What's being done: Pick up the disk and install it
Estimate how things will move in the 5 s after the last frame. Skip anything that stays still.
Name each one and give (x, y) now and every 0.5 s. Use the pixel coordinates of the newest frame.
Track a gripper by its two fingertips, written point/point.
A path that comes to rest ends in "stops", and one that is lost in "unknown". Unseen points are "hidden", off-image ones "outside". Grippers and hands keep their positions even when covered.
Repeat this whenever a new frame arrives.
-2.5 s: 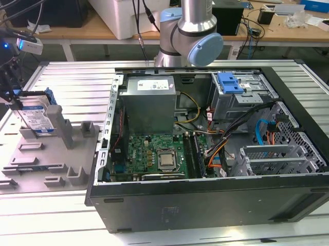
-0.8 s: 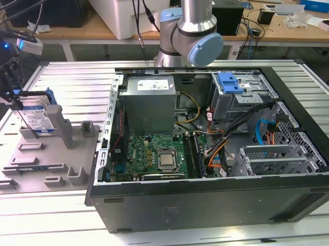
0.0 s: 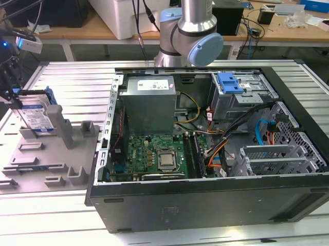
hard disk in blue caddy: (35, 114) (35, 113) (34, 112) (33, 111) (32, 110) (31, 109) (30, 107) (29, 106) (28, 104) (26, 102) (25, 101)
gripper: (21, 104)/(17, 111) (21, 103)/(17, 111) (20, 102)/(16, 110) (19, 101)/(15, 108) (18, 100)/(14, 108) (17, 98)/(12, 106) (15, 96)/(11, 104) (13, 94)/(9, 101) (12, 93)/(7, 100) (10, 91)/(5, 98) (9, 89)/(3, 96)

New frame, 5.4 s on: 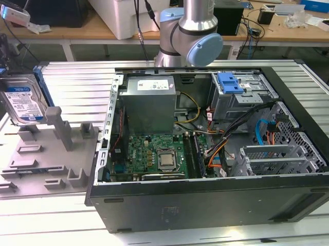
hard disk in blue caddy: (24, 99) (22, 98) (21, 96) (20, 95) (19, 94) (19, 94) (18, 91) (17, 87) (16, 83) (15, 78) (13, 74)
gripper: (7, 88)/(2, 94) (5, 85)/outside (3, 83)/outside (1, 81)/outside (1, 81)/outside (0, 81)/outside outside outside outside outside outside

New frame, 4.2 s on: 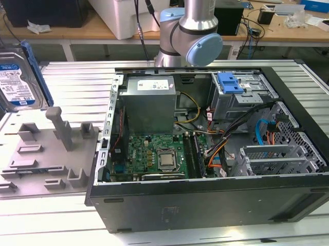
hard disk in blue caddy: (15, 81) (14, 77) (12, 71) (9, 64) (7, 57) (5, 51) (4, 47) (4, 47) (6, 46) (10, 46) (13, 45)

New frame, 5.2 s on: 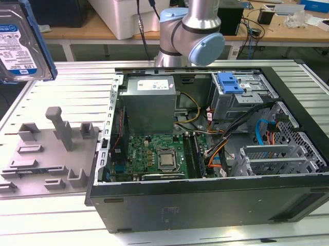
hard disk in blue caddy: (15, 45) (20, 45) (26, 46) (32, 46) (38, 46) (45, 46) (52, 47) (62, 47) (71, 47) (75, 47) (76, 47)
gripper: outside outside (1, 29)/outside (7, 29)/(1, 36) (14, 29)/(8, 36) (22, 29)/(16, 36) (31, 29)/(26, 36) (42, 29)/(37, 36) (52, 29)/(49, 35) (55, 29)/(52, 35) (56, 29)/(52, 35)

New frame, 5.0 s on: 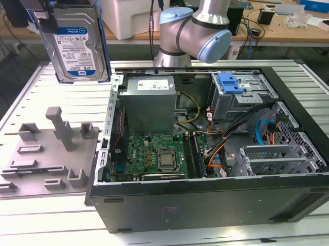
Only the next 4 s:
hard disk in blue caddy: (76, 47) (81, 47) (86, 48) (92, 49) (98, 50) (105, 51) (112, 51) (120, 51) (127, 52)
gripper: (56, 29)/(52, 35) (60, 29)/(57, 36) (66, 29)/(63, 36) (71, 31)/(69, 38) (78, 31)/(75, 39) (86, 31)/(84, 39) (94, 31)/(92, 39) (102, 32)/(101, 39) (110, 32)/(110, 40)

